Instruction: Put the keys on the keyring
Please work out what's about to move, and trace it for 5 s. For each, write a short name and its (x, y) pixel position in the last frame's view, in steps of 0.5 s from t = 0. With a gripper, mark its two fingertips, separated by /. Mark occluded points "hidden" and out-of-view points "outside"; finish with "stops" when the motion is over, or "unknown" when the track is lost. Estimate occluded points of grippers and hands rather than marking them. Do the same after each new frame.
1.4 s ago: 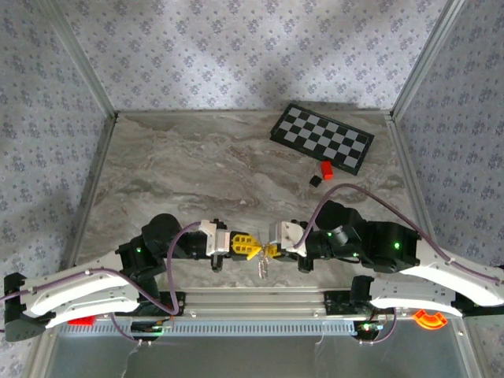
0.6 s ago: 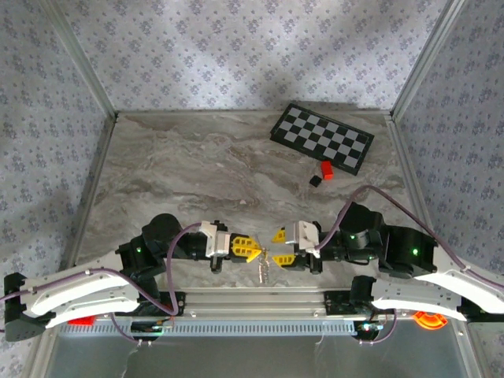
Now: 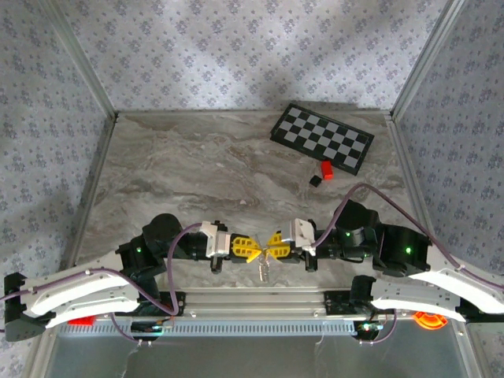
metal keyring plate with rings: (261, 258) (262, 259) (262, 260) (260, 258) (258, 258) (260, 256) (263, 249) stops
key with yellow tag: (268, 255) (268, 256) (268, 257) (267, 258) (267, 257) (269, 254) (270, 247) (270, 245) (269, 247) (268, 249) (268, 251)
robot's left gripper: (261, 249)/(261, 249) (261, 250)/(261, 250) (262, 250)/(262, 250) (262, 249)/(262, 250) (262, 249)/(262, 249) (261, 246)/(261, 246) (253, 231)/(255, 242) (259, 230)/(262, 241) (261, 231)/(262, 239) (261, 237)/(261, 238) (258, 239)/(258, 239)
robot's right gripper: (268, 250)/(268, 245) (267, 247)/(267, 247) (266, 249)/(266, 244) (274, 251)/(275, 237) (266, 252)/(267, 242) (264, 248)/(264, 247) (269, 237)/(269, 236) (267, 240)/(267, 240) (266, 242)/(266, 242) (266, 241)/(266, 241) (267, 249)/(268, 235)

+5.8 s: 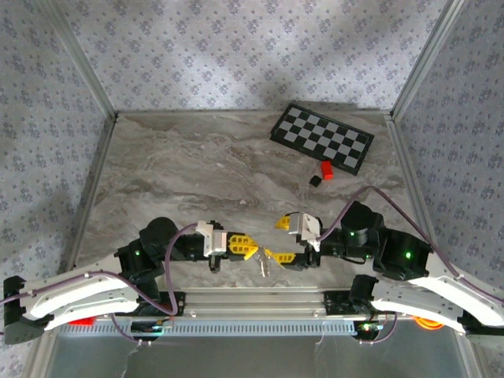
metal keyring plate with rings: (262, 255) (257, 257) (258, 257) (260, 256) (260, 256) (259, 255) (260, 251) (263, 247) (262, 240) (262, 232) (258, 235)
key with yellow tag: (273, 257) (270, 262) (269, 263) (269, 261) (270, 257) (270, 253) (271, 246) (270, 239) (270, 232) (270, 226) (268, 223)
robot's left gripper: (257, 245)/(257, 245) (254, 248)/(254, 248) (256, 248)/(256, 248) (256, 248)/(256, 248) (257, 249)/(257, 249) (257, 247)/(257, 247) (255, 241)/(255, 241) (254, 236)/(254, 237) (254, 231)/(254, 231) (251, 225)/(254, 230) (244, 219)/(253, 234)
robot's right gripper: (273, 254)/(276, 228) (270, 259)/(271, 236) (266, 265)/(265, 242) (265, 260)/(264, 244) (261, 253)/(261, 248) (265, 247)/(265, 246) (268, 240)/(268, 239) (267, 233)/(267, 233) (266, 226)/(266, 226) (267, 218)/(267, 218) (266, 218)/(266, 218)

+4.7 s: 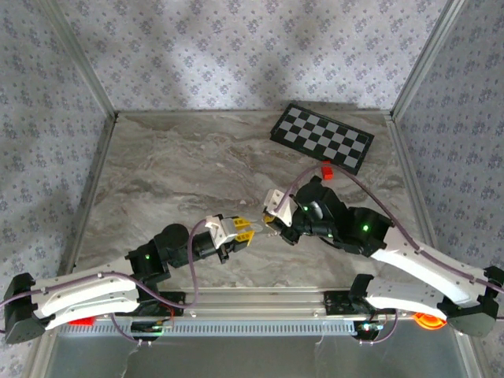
metal keyring plate with rings: (261, 229) (259, 229) (261, 217) (257, 211) (247, 203) (237, 194) (235, 192) (237, 195) (240, 198) (243, 201) (245, 208)
robot's left gripper: (250, 223)/(253, 230) (238, 217)/(250, 235) (231, 211)/(250, 235) (225, 210)/(247, 233) (220, 209)/(242, 230) (212, 209)/(236, 229) (201, 210)/(225, 229) stops
robot's right gripper: (266, 217)/(266, 217) (264, 215)/(264, 214) (262, 206)/(262, 206) (261, 192)/(261, 192) (251, 181)/(251, 181) (238, 176)/(238, 176) (229, 175)/(229, 175) (235, 184)/(235, 184) (245, 191)/(245, 191) (258, 202)/(258, 201) (268, 209)/(268, 209)

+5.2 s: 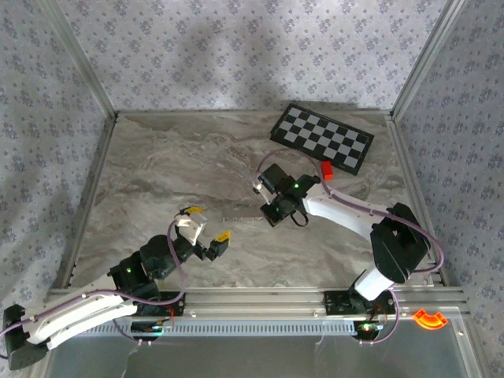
metal keyring plate with rings: (246, 210) (250, 215) (257, 220) (261, 224) (264, 226) stops
robot's left gripper: (203, 211)/(228, 230) (204, 211)/(228, 230) (204, 211)/(228, 230) (205, 210)/(229, 230) (205, 209)/(229, 229) (205, 210)/(228, 230) (205, 211)/(228, 231) (192, 210)/(218, 224) (165, 203)/(198, 209) (159, 194)/(191, 197) (140, 198)/(172, 196)
robot's right gripper: (271, 214)/(271, 214) (276, 220)/(276, 220) (282, 228)/(283, 228) (290, 238)/(290, 238) (290, 245)/(291, 245) (289, 249)/(290, 248) (287, 246)/(296, 242) (285, 231)/(303, 223) (304, 206)/(333, 198) (333, 194)/(364, 195) (348, 201)/(378, 207)

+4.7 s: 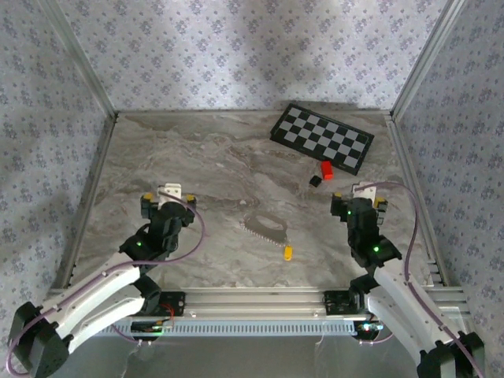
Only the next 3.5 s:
robot's left gripper: (152, 195)/(184, 196) (131, 204)/(162, 199) (127, 208)/(155, 201) (128, 196)/(156, 188) (127, 189)/(154, 180) (132, 183)/(160, 177) stops
robot's right gripper: (342, 195)/(373, 199) (349, 203)/(380, 209) (346, 202)/(375, 206) (346, 195)/(374, 200) (344, 184)/(372, 189) (341, 182)/(368, 185) (343, 179)/(371, 183) (344, 179)/(371, 183)

